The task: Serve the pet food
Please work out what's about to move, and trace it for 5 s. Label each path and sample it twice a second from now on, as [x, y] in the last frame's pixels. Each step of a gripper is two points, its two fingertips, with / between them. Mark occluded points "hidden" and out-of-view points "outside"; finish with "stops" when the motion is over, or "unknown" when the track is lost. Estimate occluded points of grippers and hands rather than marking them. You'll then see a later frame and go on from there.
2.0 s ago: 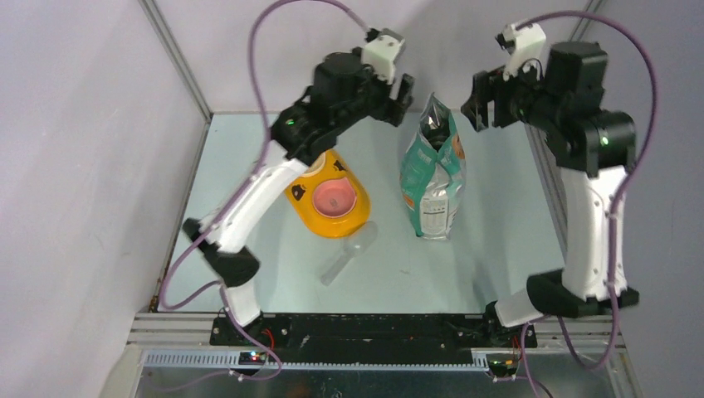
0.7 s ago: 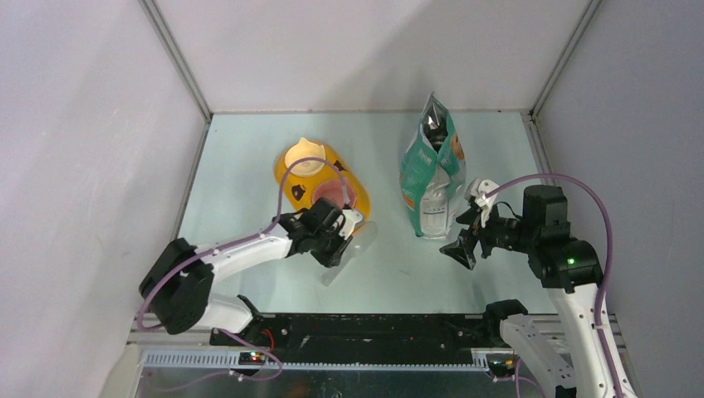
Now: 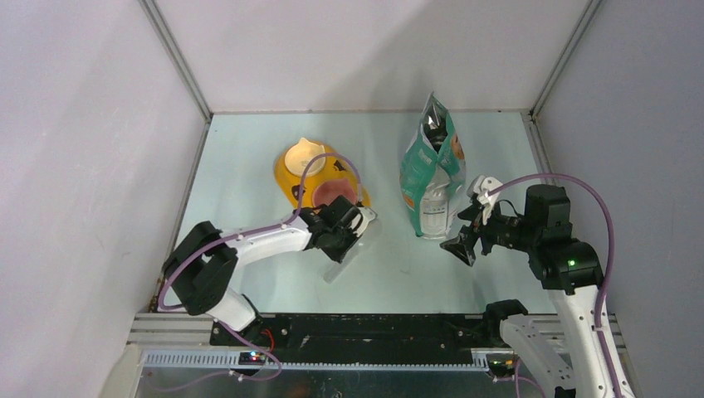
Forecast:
clear plastic scoop: [352, 248] [356, 245] [359, 248] [350, 258] [321, 277] [312, 283] [313, 283] [314, 284] [325, 278] [350, 257] [359, 253]
robot's left gripper: [343, 256]/[343, 256] [344, 252]/[348, 255] [348, 254]/[348, 254] [348, 248]/[348, 248] [336, 256]/[338, 259] [314, 248]/[312, 265] [302, 253]/[296, 266] [304, 256]/[296, 269] [304, 263]/[302, 267] [329, 256]/[329, 256] [347, 261]/[347, 261]
robot's right gripper: [440, 242]/[456, 216] [443, 240]/[460, 214] [444, 240]/[461, 214] [439, 236]/[450, 213] [405, 235]/[407, 209] [412, 241]/[416, 214] [417, 246]/[422, 219] [419, 244]/[425, 217] [419, 243]/[425, 216] [417, 243]/[424, 216] [399, 245]/[398, 216]

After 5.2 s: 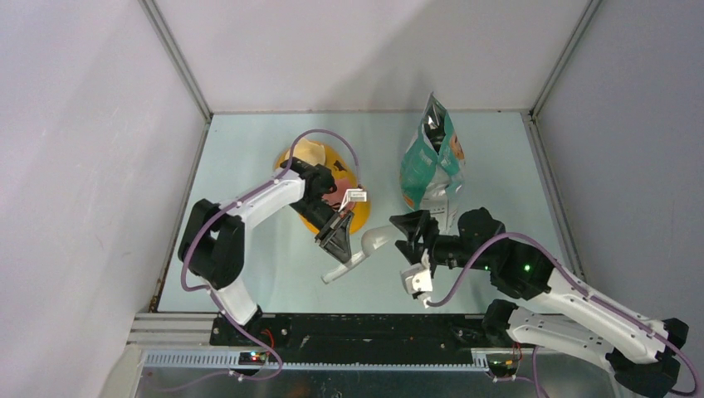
clear plastic scoop: [363, 251] [360, 250] [360, 250] [365, 249] [378, 236] [392, 221] [401, 212] [396, 218] [394, 222] stops
robot's left gripper: [351, 265]/[351, 265] [353, 266]/[353, 266] [353, 266]/[353, 266] [342, 236]/[340, 238] [327, 186]/[331, 196] [324, 152]/[335, 157] [339, 195]/[344, 201] [351, 208]/[355, 209] [372, 205]/[374, 204] [374, 206]/[374, 205] [376, 210]/[377, 210]
robot's right gripper: [394, 242]/[388, 221] [377, 239]/[372, 229] [371, 229]/[370, 227] [382, 229]/[382, 229] [403, 221]/[403, 220] [409, 207]/[409, 207] [411, 209]/[411, 208] [403, 214]/[403, 214] stops

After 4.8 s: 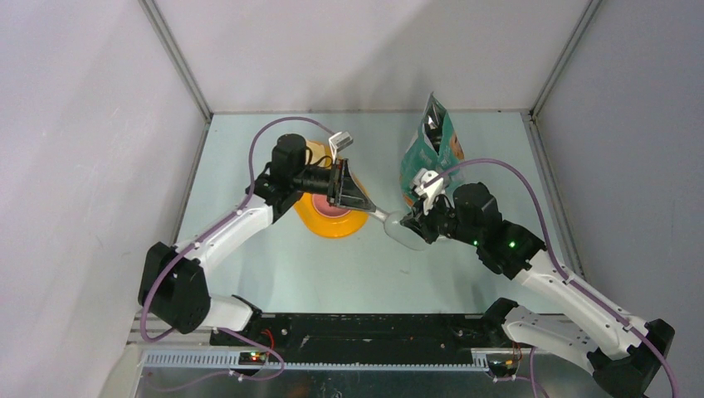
clear plastic scoop: [396, 224] [391, 222] [375, 214] [357, 200] [365, 177] [373, 153] [377, 160] [378, 172] [388, 179] [394, 179] [393, 172]
teal pet food bag: [433, 174] [433, 174] [433, 174] [432, 174] [422, 178] [412, 182] [403, 187] [404, 192] stops
robot's left gripper: [376, 210]/[376, 209] [376, 213]/[376, 213] [356, 196]/[358, 199] [336, 192]/[338, 196] [327, 111]/[331, 115] [352, 106]/[355, 109] [362, 152]/[366, 155] [365, 166]/[370, 168] [378, 175]/[383, 177] [382, 176]/[386, 178] [384, 169]/[387, 170]
robot's right gripper: [402, 219]/[402, 219] [402, 231]/[408, 221] [438, 139]/[456, 131] [442, 122]/[457, 123] [439, 118]/[439, 118] [415, 122]/[415, 122] [392, 141]/[392, 141] [379, 155]/[379, 155] [381, 159]/[381, 159] [390, 160]/[390, 160] [408, 153]/[408, 153]

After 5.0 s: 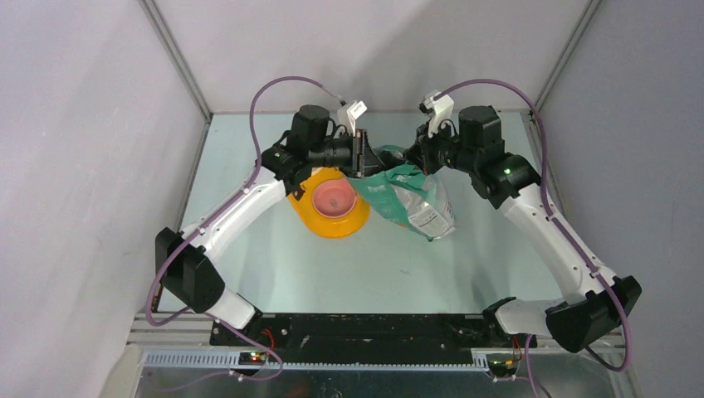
clear plastic scoop: [394, 173] [383, 155] [380, 150] [377, 146] [383, 145] [380, 122] [354, 120] [305, 130] [281, 143] [272, 152] [274, 139]
teal pet food bag: [409, 192] [412, 187] [413, 186] [415, 185] [418, 183] [426, 179] [429, 178] [431, 178] [438, 178] [443, 178] [444, 176]
robot's left gripper: [384, 170]/[388, 170] [363, 151]/[366, 151] [353, 149]/[355, 147] [351, 142]/[352, 139] [359, 144]/[359, 140] [353, 127]/[352, 123] [339, 119]/[338, 114] [280, 136]/[278, 132] [261, 153]/[262, 149] [263, 154]/[265, 151] [274, 141]/[279, 139]
robot's right gripper: [407, 153]/[407, 153] [430, 144]/[430, 144] [435, 141]/[435, 141] [439, 138]/[439, 138] [448, 132]/[448, 132] [453, 130]/[453, 130] [461, 127]/[461, 127] [463, 128]/[463, 128] [470, 134]/[470, 134] [473, 135]/[473, 135] [476, 136]/[476, 136]

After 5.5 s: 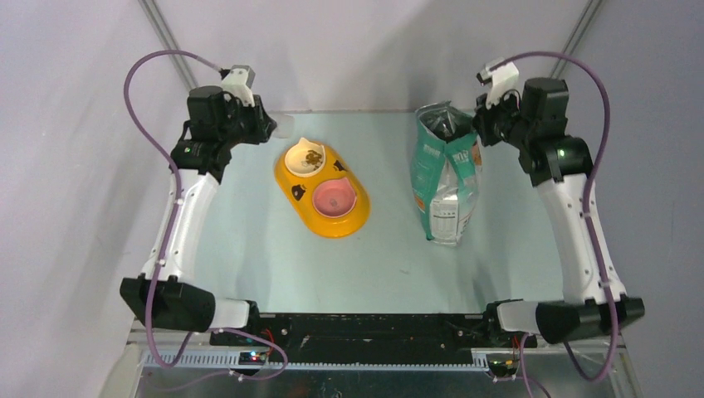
clear plastic scoop: [276, 125] [312, 150] [347, 165] [371, 163] [389, 168] [407, 174] [414, 176] [404, 170] [393, 164] [386, 158] [388, 153]
teal pet food bag: [445, 174] [440, 176] [430, 189] [426, 191] [429, 192] [432, 192] [433, 192] [431, 190] stops
robot's left gripper: [269, 123]/[275, 124] [292, 144]/[296, 146] [326, 163]/[328, 167] [353, 154]/[357, 158] [378, 160]/[383, 163] [399, 164]/[404, 167] [409, 170]/[413, 173] [401, 170]/[404, 172] [388, 164]/[390, 163] [368, 150]/[370, 148] [362, 141]/[364, 139]
robot's right gripper: [473, 120]/[473, 120] [433, 119]/[433, 119] [416, 144]/[416, 144] [405, 151]/[405, 151] [403, 150]/[403, 150] [404, 150]/[404, 150] [413, 156]/[413, 156] [418, 159]/[418, 159] [422, 163]/[422, 163] [434, 156]/[434, 156] [440, 154]/[440, 154]

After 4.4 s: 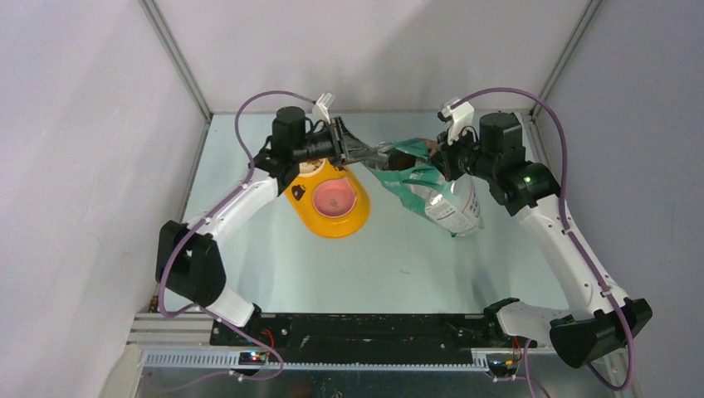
clear plastic scoop: [386, 159] [388, 154] [389, 148] [388, 148] [377, 143] [339, 137] [310, 146] [297, 166] [300, 184] [311, 192] [315, 194]
teal pet food bag: [429, 188] [431, 186] [432, 185] [433, 185] [435, 184] [437, 182] [445, 177] [449, 174] [430, 180] [398, 196] [391, 200]
robot's left gripper: [374, 154]/[376, 153] [365, 144]/[367, 142] [357, 141]/[358, 138] [355, 142]/[356, 138] [349, 141]/[349, 138] [321, 140]/[321, 136] [282, 145]/[282, 142] [273, 166]/[275, 162] [283, 182]/[286, 179] [298, 186]/[302, 185] [304, 187]/[308, 186]
robot's right gripper: [430, 159]/[430, 159] [439, 155]/[439, 155] [441, 151]/[441, 151] [442, 150]/[442, 150] [443, 149]/[443, 149] [448, 144]/[448, 144] [463, 133]/[463, 133] [480, 133]/[480, 133] [486, 133]/[486, 133] [482, 141]/[482, 141] [480, 145]/[480, 145]

